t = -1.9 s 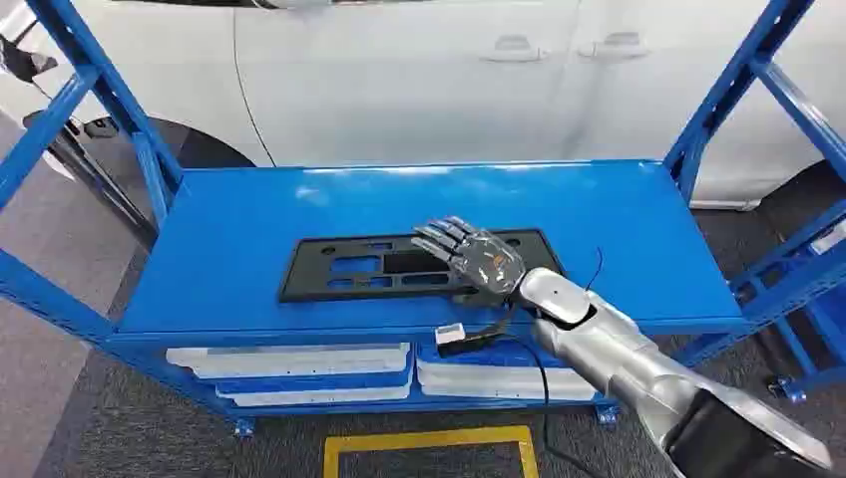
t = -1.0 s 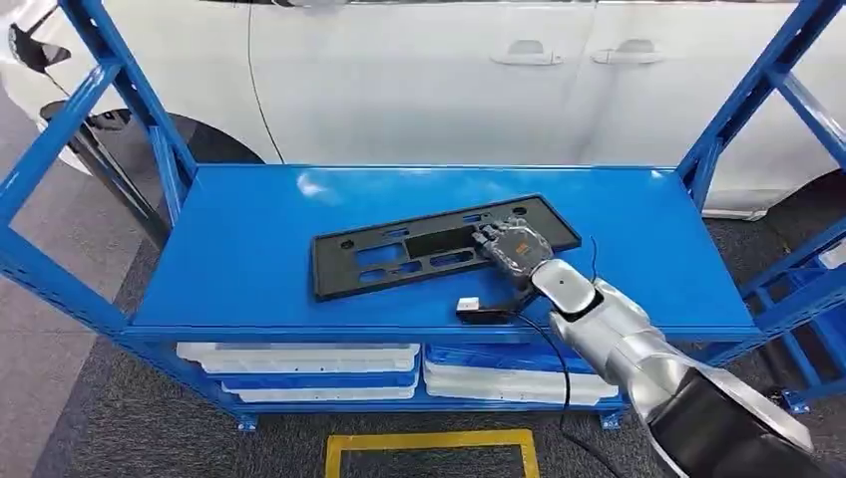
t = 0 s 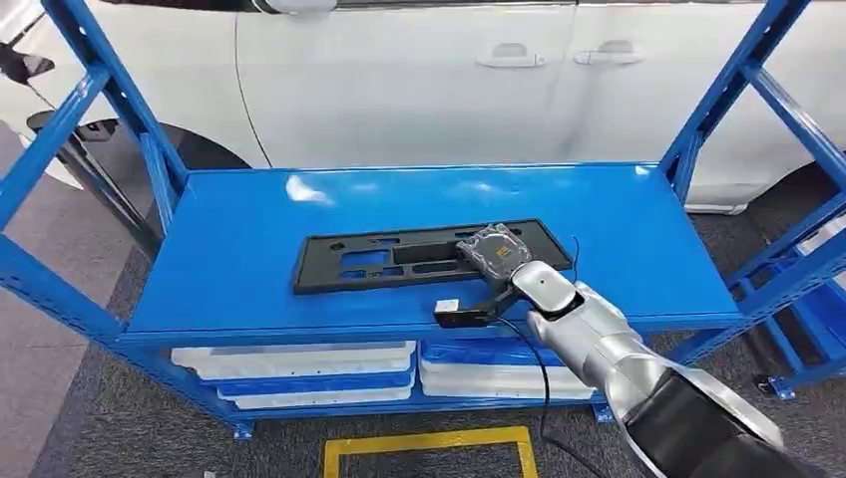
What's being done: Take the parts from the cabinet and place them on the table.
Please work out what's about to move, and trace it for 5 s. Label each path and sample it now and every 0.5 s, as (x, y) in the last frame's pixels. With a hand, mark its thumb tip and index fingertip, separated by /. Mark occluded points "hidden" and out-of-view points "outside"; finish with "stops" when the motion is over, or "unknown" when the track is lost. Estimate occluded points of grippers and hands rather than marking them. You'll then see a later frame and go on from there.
black plastic license plate holder: (430, 256) (432, 248) (601, 145) (628, 218) (632, 251) (648, 337) (669, 379) (690, 421) (703, 420) (703, 404) (693, 376)
right robot hand: (477, 271)/(459, 247) (489, 264)/(468, 235) (481, 248)/(509, 224) (505, 342)/(535, 304) (494, 372)/(529, 330) (510, 417)/(545, 372) (519, 441)/(542, 398) (527, 464)/(540, 424) (542, 442)/(537, 400) (551, 421)/(535, 376) (558, 416)/(541, 366)

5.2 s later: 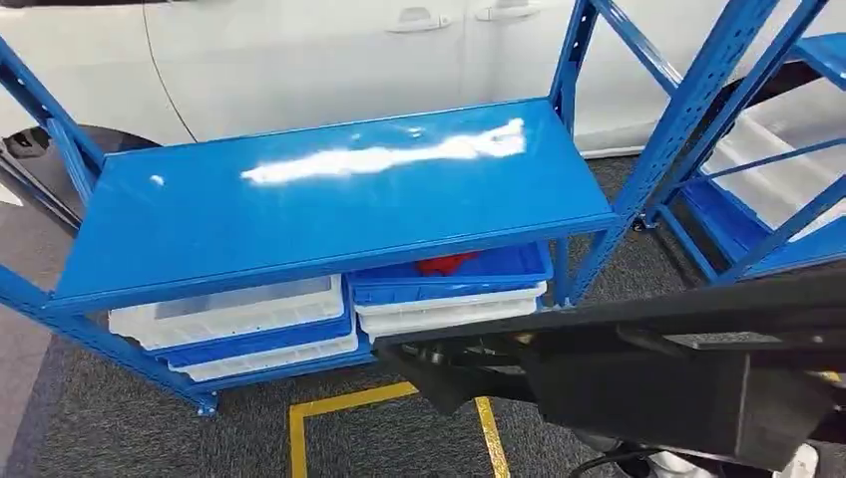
black plastic license plate holder: (687, 363) (696, 381) (701, 392) (701, 408) (694, 435) (669, 452) (629, 452) (593, 394) (621, 251) (621, 263) (620, 261)
right robot hand: (562, 416)/(545, 363) (560, 422)/(541, 369) (555, 419)/(533, 367) (554, 417)/(528, 368) (548, 425)/(524, 377) (539, 428)/(521, 388) (514, 423)/(499, 383) (487, 404)/(483, 362) (482, 363)/(500, 321) stops

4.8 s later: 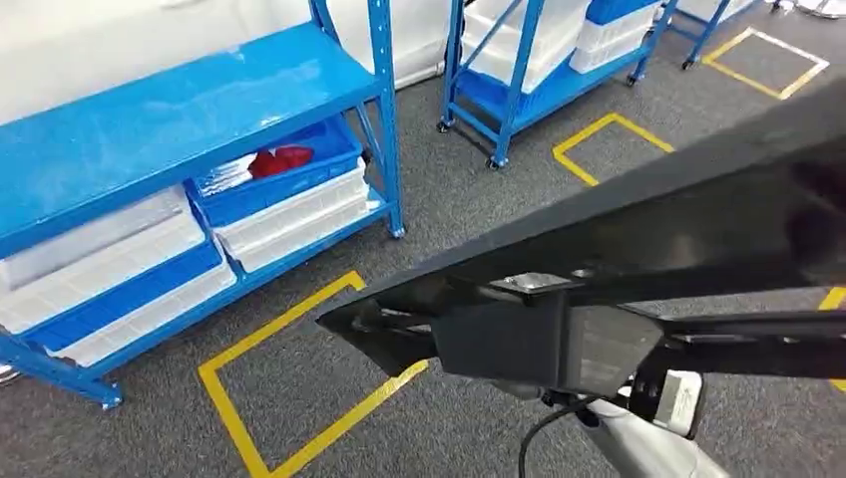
black plastic license plate holder: (621, 271) (619, 246) (617, 222) (615, 198) (648, 370) (607, 319) (566, 268) (539, 242) (531, 252) (528, 255) (539, 247)
right robot hand: (478, 372)/(500, 330) (482, 360)/(506, 320) (486, 349)/(512, 311) (489, 337)/(518, 301) (522, 449)/(545, 403) (500, 424)/(527, 379) (477, 398)/(510, 355) (463, 385)/(499, 342) (460, 389)/(496, 345) (460, 390)/(496, 346) (466, 385)/(501, 342)

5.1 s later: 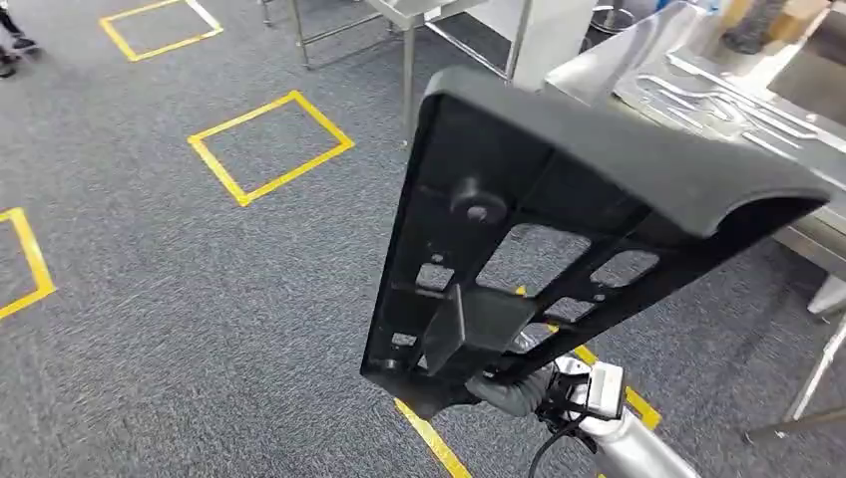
black plastic license plate holder: (542, 246) (562, 215) (562, 218) (562, 212) (559, 209) (568, 215) (566, 222) (555, 222) (544, 222) (566, 222) (578, 232)
right robot hand: (467, 384)/(502, 341) (485, 357)/(521, 320) (486, 362)/(522, 324) (487, 356)/(523, 318) (485, 353)/(522, 316) (488, 358)/(525, 322) (490, 361)/(527, 324) (485, 359)/(523, 322) (480, 356)/(518, 319) (489, 363)/(528, 326) (495, 372)/(535, 335)

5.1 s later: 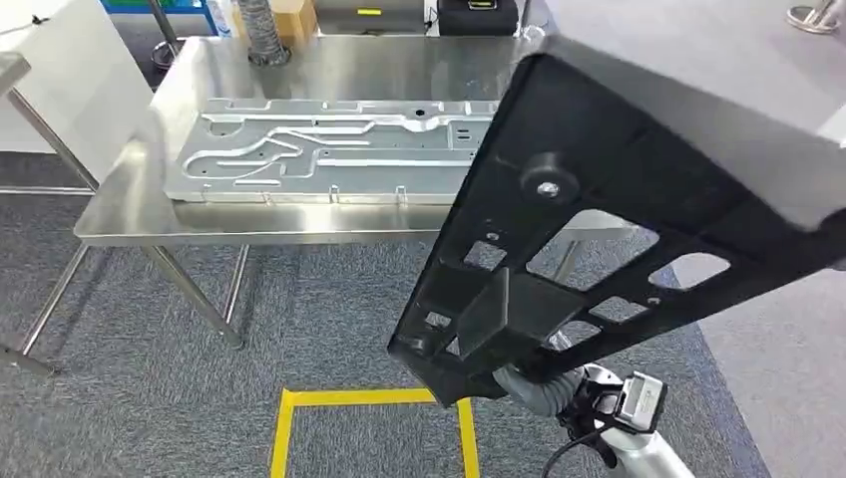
black plastic license plate holder: (579, 235) (605, 231) (608, 187) (595, 143) (480, 152) (450, 177) (448, 204) (441, 221) (435, 221) (432, 219) (425, 202)
right robot hand: (496, 374)/(535, 337) (510, 362)/(550, 329) (527, 318)/(564, 283) (542, 249)/(566, 208) (504, 195)/(491, 155) (494, 201)/(471, 161) (493, 222)/(470, 180) (500, 230)/(476, 170) (574, 211)/(580, 119) (695, 298)/(779, 202) (741, 369)/(841, 305)

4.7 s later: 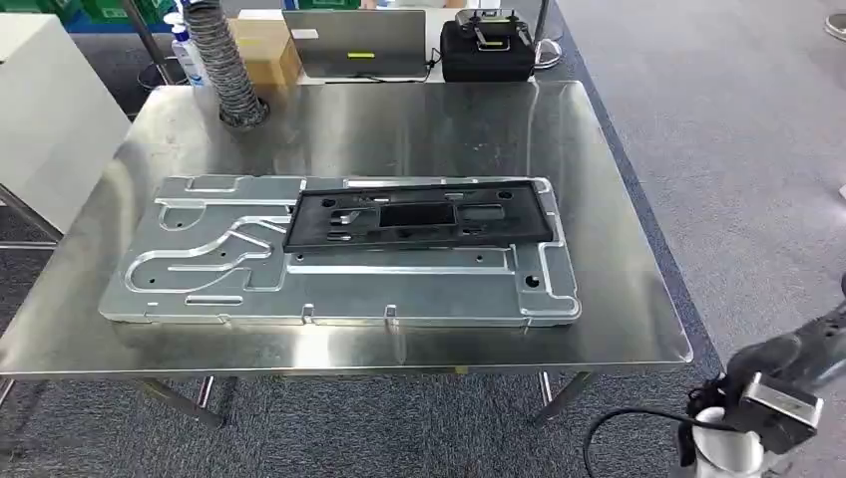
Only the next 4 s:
black plastic license plate holder: (419, 217) (428, 191) (403, 164) (398, 135) (393, 107) (399, 80) (393, 63) (402, 53) (393, 41)
right robot hand: (735, 362)/(843, 288) (744, 374)/(839, 317) (634, 456)/(673, 425) outside outside outside outside outside outside

